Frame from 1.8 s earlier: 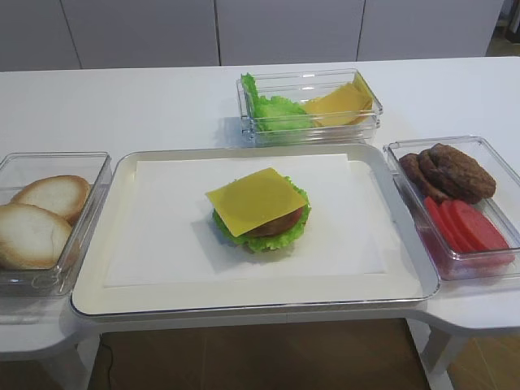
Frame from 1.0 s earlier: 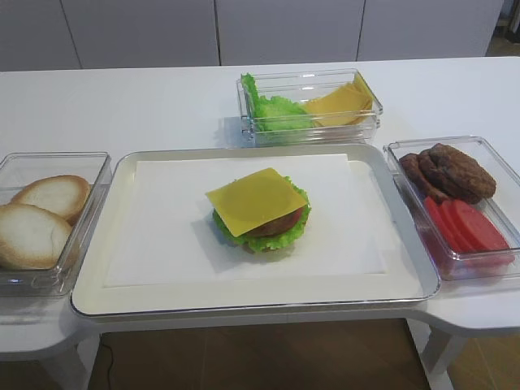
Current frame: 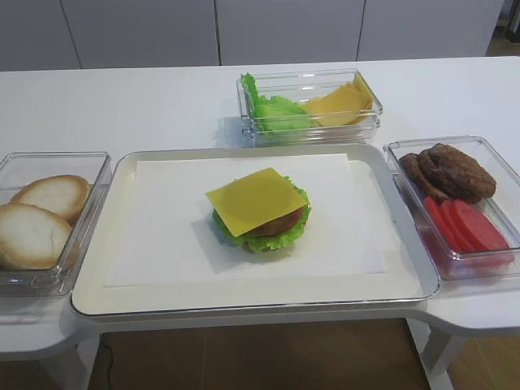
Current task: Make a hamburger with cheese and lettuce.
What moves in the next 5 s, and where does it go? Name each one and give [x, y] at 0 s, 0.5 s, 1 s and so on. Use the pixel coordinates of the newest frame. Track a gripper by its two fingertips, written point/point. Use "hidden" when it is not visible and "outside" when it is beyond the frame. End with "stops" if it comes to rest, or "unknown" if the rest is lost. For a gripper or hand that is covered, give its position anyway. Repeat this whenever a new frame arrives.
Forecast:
sesame top bun: [31, 236] [31, 236] [31, 236] [31, 236] [31, 236] [31, 236] [31, 236] [31, 236] [31, 236] [30, 234] [37, 226]

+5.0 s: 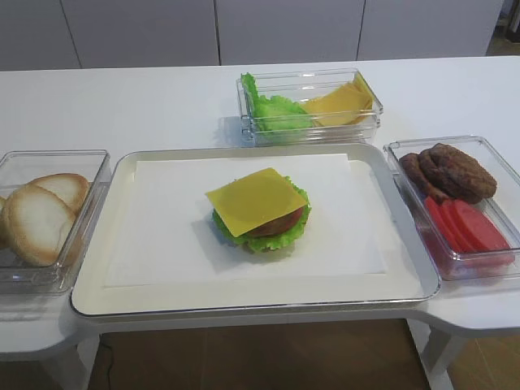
sesame top bun: [38, 225] hidden hidden hidden [184, 112] [212, 128] [233, 148] [232, 158] [231, 165] [231, 167] [234, 170]
robot's left gripper: outside outside outside outside [132, 74]/[144, 87] [223, 103]/[231, 116] [241, 117]/[246, 131] [237, 131]/[242, 144] [235, 139]/[240, 152] [236, 139]/[242, 152] [242, 141]/[247, 154]

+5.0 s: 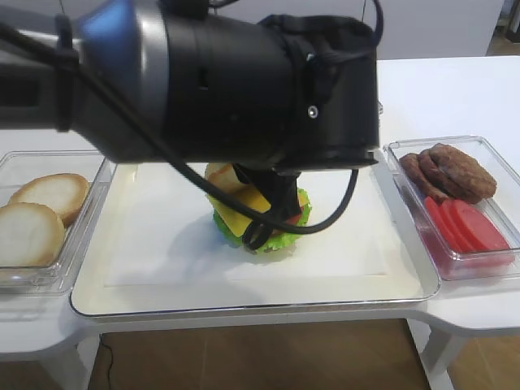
sesame top bun: [234, 171] [237, 173] [240, 174] [242, 175] [244, 176] [248, 178] [251, 180] [254, 185] [258, 192] [261, 196] [263, 196]
robot's left gripper: [242, 141]/[247, 154] [243, 141]/[249, 156] [251, 143]/[257, 159] [251, 141]/[261, 164] [253, 141]/[263, 165] [257, 141]/[269, 170] [259, 150]/[274, 179] [262, 156]/[281, 189] [265, 160]/[288, 198] [266, 154]/[298, 206] [268, 153]/[304, 207]

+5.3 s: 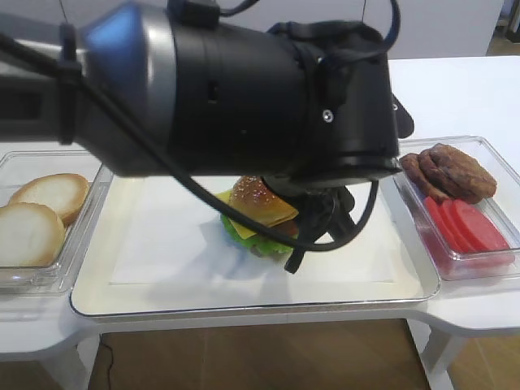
robot's left gripper: [267, 151]/[306, 203] [268, 149]/[307, 200] [268, 149]/[307, 200] [265, 144]/[304, 195] [263, 102]/[310, 149] [191, 119]/[243, 150] [86, 88]/[146, 98] outside/[42, 51] outside outside outside

